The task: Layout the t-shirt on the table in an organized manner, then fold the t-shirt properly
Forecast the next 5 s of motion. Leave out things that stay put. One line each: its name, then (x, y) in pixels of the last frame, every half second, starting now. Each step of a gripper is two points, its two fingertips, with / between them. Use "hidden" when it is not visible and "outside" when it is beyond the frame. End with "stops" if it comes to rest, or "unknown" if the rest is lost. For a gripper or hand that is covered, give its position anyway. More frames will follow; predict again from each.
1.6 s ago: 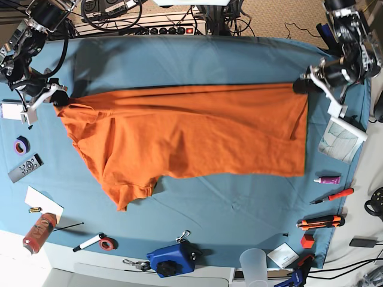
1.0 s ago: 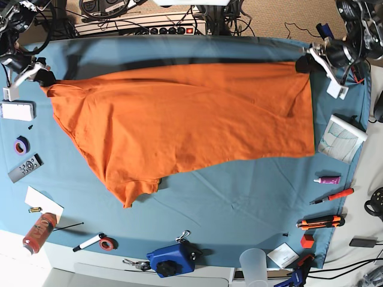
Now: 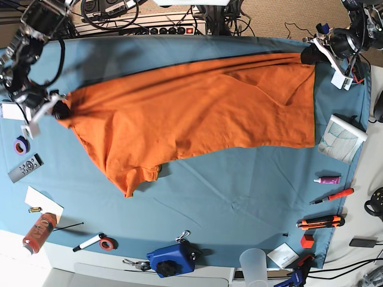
orange t-shirt: (186, 111) (188, 112) (189, 112) (192, 111) (188, 110) (183, 102) stops
robot's left gripper: (308, 65)/(306, 65) (309, 65)/(307, 65) (309, 65)/(307, 65) (309, 65)/(307, 65) (309, 65)/(307, 65) (311, 59)/(309, 58) (318, 61)/(306, 58) (317, 84)/(303, 78) (291, 97)/(279, 86) (290, 96)/(286, 94) (299, 104)/(298, 103)
robot's right gripper: (68, 109)/(68, 109) (58, 137)/(51, 138) (62, 106)/(56, 105) (81, 103)/(80, 103) (54, 99)/(53, 98) (45, 84)/(44, 83) (42, 86)/(40, 84) (19, 108)/(16, 106) (19, 118)/(16, 116) stops

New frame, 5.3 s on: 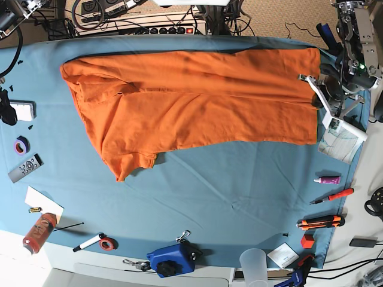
robot's left gripper: (318, 109)/(317, 109) (319, 122)/(306, 118) (340, 130)/(326, 126) (340, 130)/(326, 126) (338, 130)/(324, 126) (339, 130)/(325, 126) (342, 122)/(328, 119) (371, 119)/(358, 119) (362, 126)/(349, 125) (360, 126)/(352, 125) (355, 131)/(354, 131)
robot's right gripper: (19, 119)/(16, 117) (13, 137)/(10, 135) (65, 167)/(58, 168) (123, 167)/(115, 170) (115, 178)/(115, 178) (103, 153)/(103, 153) (117, 117)/(107, 122) (98, 151)/(86, 156) (115, 133)/(104, 138) (107, 134)/(106, 134) (106, 144)/(105, 144)

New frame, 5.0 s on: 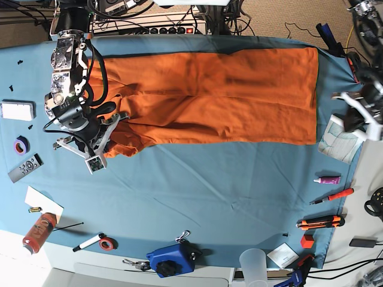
orange t-shirt: (189, 100) (190, 101) (192, 102) (194, 105) (195, 114) (192, 105) (190, 98) stops
robot's left gripper: (351, 133)/(350, 133) (315, 149)/(306, 142) (308, 139)/(299, 133) (313, 159)/(312, 158) (315, 163)/(313, 162) (333, 136)/(332, 135) (317, 101)/(316, 100) (316, 96)/(315, 96) (343, 102)/(329, 98) (329, 108)/(318, 110) (315, 101)/(306, 104)
robot's right gripper: (106, 143)/(105, 144) (106, 139)/(104, 139) (104, 138)/(103, 139) (99, 151)/(97, 152) (102, 176)/(100, 177) (103, 150)/(102, 150) (85, 104)/(83, 105) (87, 92)/(86, 93) (93, 84)/(91, 85) stops

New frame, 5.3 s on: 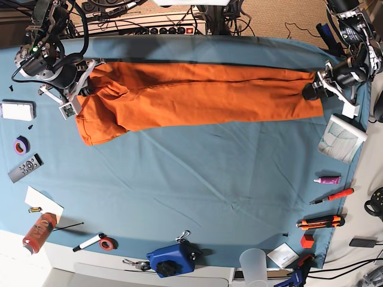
orange t-shirt: (190, 97) (208, 96) (202, 97) (181, 97) (177, 97) (176, 97) (176, 97) (176, 97) (176, 97) (175, 98) (167, 103)
robot's left gripper: (312, 99)/(308, 100) (337, 106)/(335, 106) (319, 108)/(317, 107) (270, 103)/(268, 101) (217, 111)/(215, 110) (214, 116)/(200, 106) (227, 111)/(212, 103) (259, 115)/(243, 108) (252, 114)/(237, 107) stops
robot's right gripper: (94, 85)/(91, 86) (95, 90)/(93, 91) (88, 112)/(85, 113) (85, 114)/(83, 115) (86, 114)/(83, 115) (86, 116)/(83, 117) (85, 116)/(83, 117) (80, 120)/(76, 121) (94, 107)/(79, 110) (122, 93)/(111, 94) (134, 90)/(130, 91)

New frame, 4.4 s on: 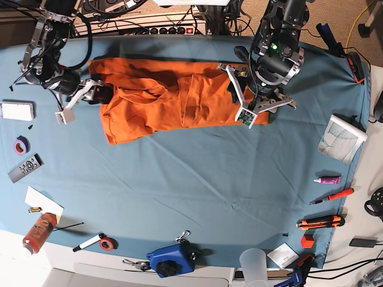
orange t-shirt: (176, 97) (169, 102) (162, 107) (129, 113) (139, 111) (149, 109) (144, 107) (144, 105) (144, 105) (149, 100) (152, 99)
robot's left gripper: (251, 114)/(236, 107) (251, 114)/(236, 107) (251, 114)/(236, 107) (257, 112)/(242, 106) (304, 101)/(290, 99) (299, 102)/(285, 99) (299, 102)/(285, 100) (267, 104)/(254, 98) (187, 114)/(180, 106) (181, 115)/(173, 108) (197, 97)/(176, 85)
robot's right gripper: (113, 93)/(102, 94) (134, 90)/(126, 91) (120, 108)/(119, 108) (62, 132)/(60, 132) (132, 112)/(131, 113) (166, 97)/(165, 99) (177, 107)/(171, 115) (135, 135)/(135, 135) (107, 131)/(107, 131) (142, 124)/(141, 124) (133, 125)/(132, 126)

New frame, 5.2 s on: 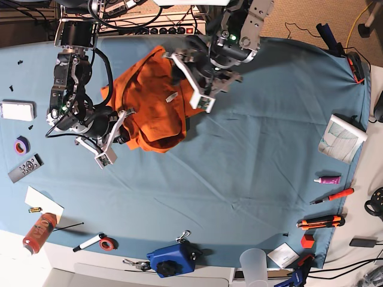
orange t-shirt: (153, 99) (152, 100) (159, 101) (166, 101) (172, 102) (213, 114) (201, 127) (190, 145) (195, 153) stops
robot's left gripper: (200, 94)/(178, 88) (194, 91)/(173, 89) (181, 90)/(166, 91) (163, 93)/(160, 93) (205, 98)/(203, 98) (253, 116)/(250, 115) (220, 157)/(219, 154) (200, 185)/(200, 182) (222, 213)/(220, 209) (289, 188)/(289, 188) (323, 145)/(322, 145)
robot's right gripper: (128, 132)/(128, 132) (127, 131)/(126, 131) (127, 131)/(126, 131) (126, 137)/(126, 137) (47, 162)/(47, 162) (57, 151)/(56, 151) (83, 146)/(83, 146) (90, 134)/(89, 134) (89, 134)/(89, 134) (99, 137)/(98, 137) (119, 137)/(118, 137)

